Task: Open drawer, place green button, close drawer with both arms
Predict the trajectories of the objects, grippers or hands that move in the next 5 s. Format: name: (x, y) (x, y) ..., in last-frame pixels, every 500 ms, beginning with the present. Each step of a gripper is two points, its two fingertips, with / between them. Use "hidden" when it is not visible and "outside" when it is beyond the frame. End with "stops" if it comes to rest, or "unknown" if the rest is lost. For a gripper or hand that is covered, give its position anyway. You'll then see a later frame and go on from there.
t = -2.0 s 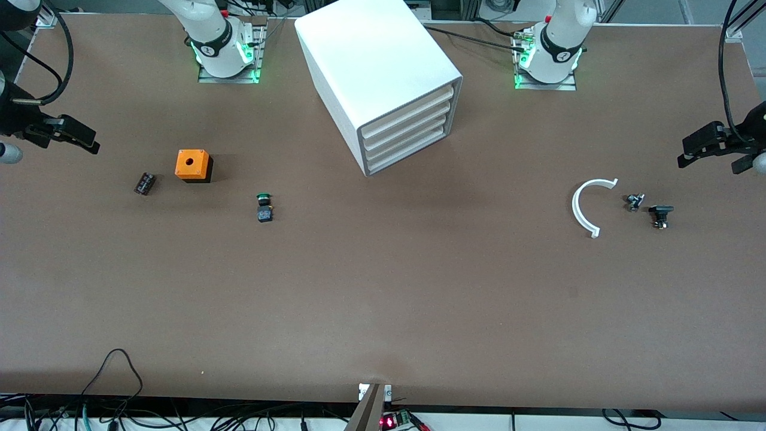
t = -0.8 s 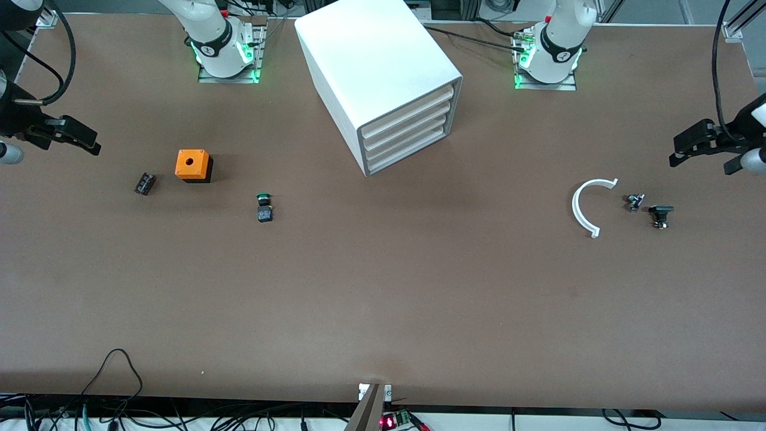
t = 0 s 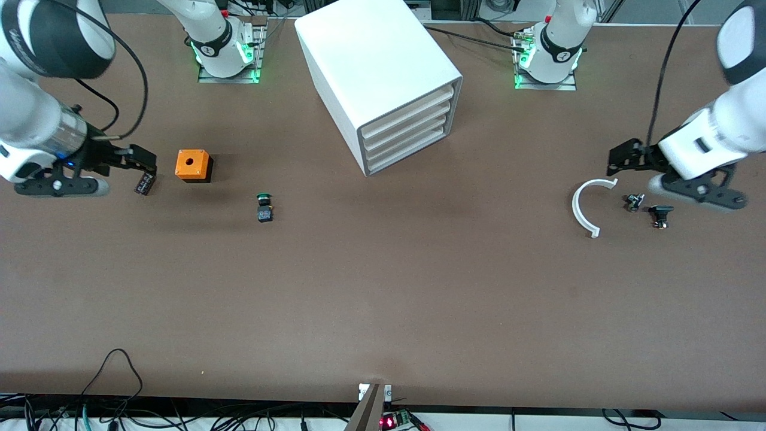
green push button: (264, 207) (264, 207) (264, 207) (264, 207) (264, 207) (264, 207) (264, 207) (264, 207) (264, 208) (261, 218) (285, 213)
white drawer: (394, 121) (394, 121) (394, 121) (394, 121) (394, 121) (394, 121) (394, 121) (403, 134) (420, 158) stops
robot's left gripper: (611, 172)/(656, 184) (554, 185)/(589, 197) (487, 173)/(510, 185) (453, 158)/(468, 169) (427, 146)/(441, 157) (414, 137)/(429, 147) (411, 133)/(419, 139) (420, 150)/(424, 153) (442, 182)/(447, 186) (467, 202)/(481, 213) (543, 214)/(562, 229)
robot's right gripper: (108, 171)/(151, 171) (153, 202)/(192, 201) (205, 211)/(241, 212) (225, 211)/(258, 206) (234, 211)/(266, 204) (247, 213)/(277, 206) (248, 213)/(279, 210) (253, 213)/(276, 210) (258, 215)/(272, 214) (255, 230)/(269, 228) (279, 222)/(295, 217)

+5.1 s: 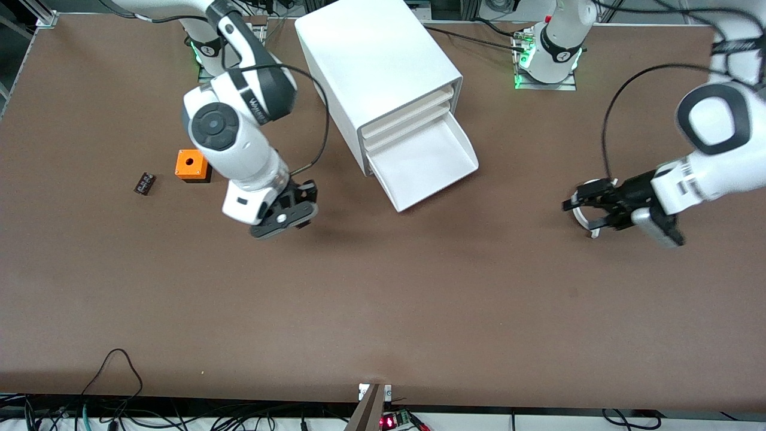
green push button: (293, 211) (353, 188) (397, 171) (413, 168) stops
robot's left gripper: (564, 208)/(587, 226) (640, 169)/(685, 179) (649, 170)/(698, 171) (649, 171)/(697, 172) (648, 171)/(697, 172) (648, 171)/(696, 172) (647, 171)/(695, 172) (646, 172)/(694, 172) (636, 181)/(682, 181) (542, 211)/(581, 206) (469, 230)/(501, 219)
robot's right gripper: (292, 218)/(308, 211) (361, 194)/(369, 179) (405, 180)/(405, 166) (418, 174)/(415, 161) (420, 174)/(415, 159) (427, 180)/(425, 151) (377, 217)/(395, 187) (269, 250)/(310, 232) (213, 224)/(258, 230) (103, 207)/(149, 222) (41, 181)/(91, 188)

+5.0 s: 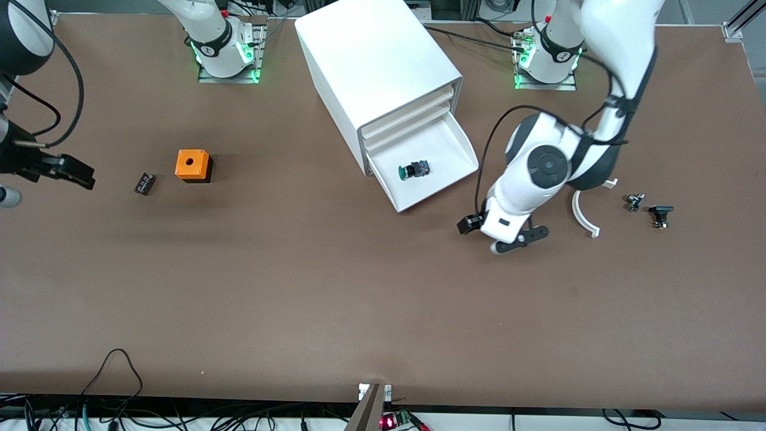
white drawer: (421, 159) (421, 159) (415, 151) (403, 135) (394, 122) stops
robot's left gripper: (465, 230)/(496, 219) (437, 220)/(466, 212) (428, 196)/(458, 190) (413, 175)/(442, 171) (400, 154)/(430, 154) (399, 151)/(428, 152) (403, 162)/(434, 161) (470, 213)/(502, 203) (576, 198)/(616, 188) (649, 159)/(695, 151) (662, 145)/(710, 140)
robot's right gripper: (40, 178)/(90, 185) (47, 151)/(96, 158) (49, 144)/(97, 150) (46, 143)/(94, 150) (45, 144)/(93, 149) (44, 144)/(93, 149) (42, 144)/(90, 149) (42, 146)/(90, 149) (40, 145)/(89, 149) (40, 146)/(88, 150) (31, 149)/(81, 153)

